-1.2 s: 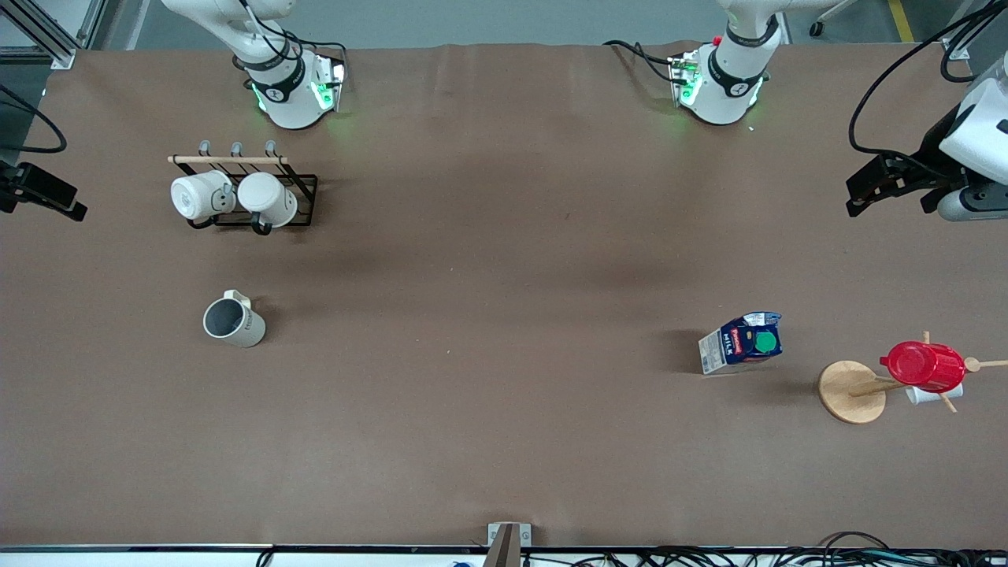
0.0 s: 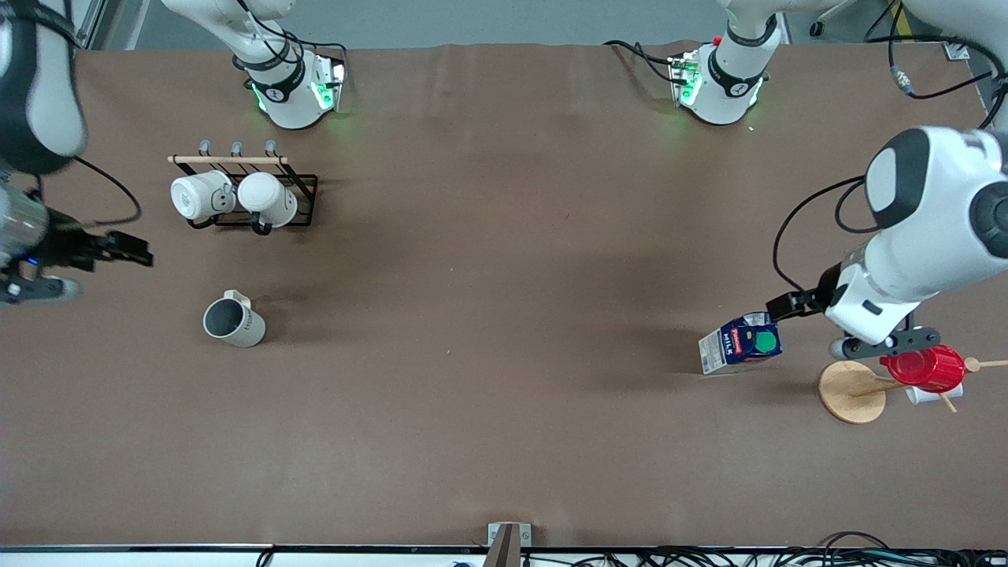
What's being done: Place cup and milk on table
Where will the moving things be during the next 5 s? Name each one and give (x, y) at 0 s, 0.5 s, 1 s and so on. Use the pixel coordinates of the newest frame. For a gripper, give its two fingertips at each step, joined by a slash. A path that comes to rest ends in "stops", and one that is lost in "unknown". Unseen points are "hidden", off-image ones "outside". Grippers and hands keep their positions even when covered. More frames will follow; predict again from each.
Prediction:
grey mug: (235, 320) (235, 320) (235, 320) (235, 319) (244, 312) (338, 308) (448, 305) (482, 305) stops
blue milk carton: (740, 343) (740, 343) (740, 343) (739, 342) (738, 342) (736, 341) (735, 340) (686, 326) (620, 309) (561, 294) (531, 291)
robot's left gripper: (774, 316)/(826, 309) (743, 338)/(790, 329) (738, 341)/(779, 333) (741, 340)/(766, 335) (742, 341)/(759, 338) (743, 341)/(761, 338) (740, 336)/(758, 334) (694, 323)/(713, 319) (612, 294)/(630, 288) (553, 285)/(570, 279) (518, 280)/(535, 276)
robot's right gripper: (93, 264)/(148, 260) (165, 313)/(211, 307) (195, 328)/(237, 317) (209, 325)/(228, 320) (214, 317)/(216, 316) (327, 304)/(329, 304) (428, 298)/(429, 298) (467, 297)/(469, 298) (463, 297)/(473, 300) (427, 296)/(466, 309) (254, 281)/(309, 297)

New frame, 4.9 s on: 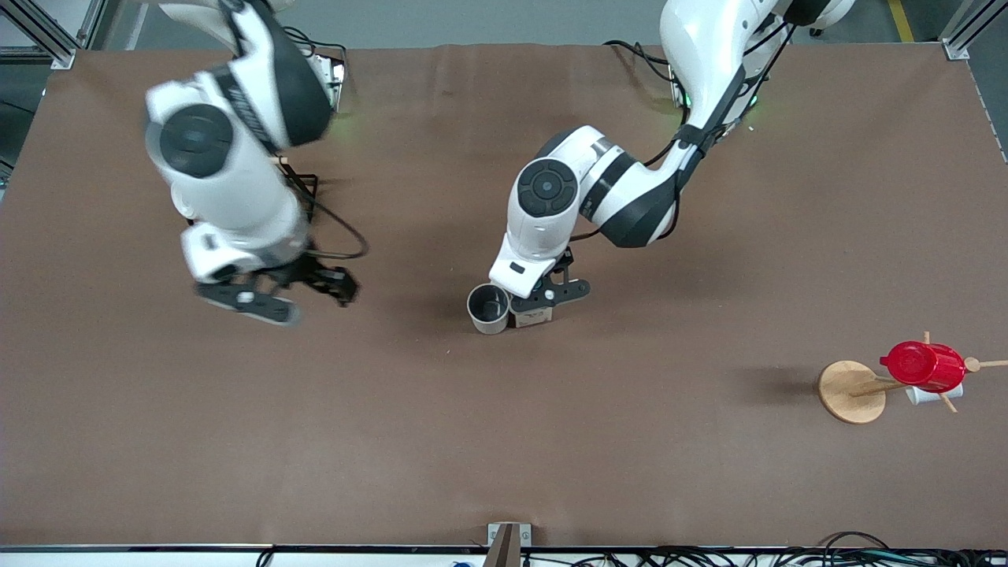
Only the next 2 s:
robot's left gripper: (520, 281)/(537, 277) (514, 282)/(540, 276) (535, 288)/(584, 274) (734, 266)/(798, 256) (807, 212)/(874, 210)
robot's right gripper: (291, 283)/(344, 299) (97, 251)/(158, 263) (21, 204)/(87, 212) stops

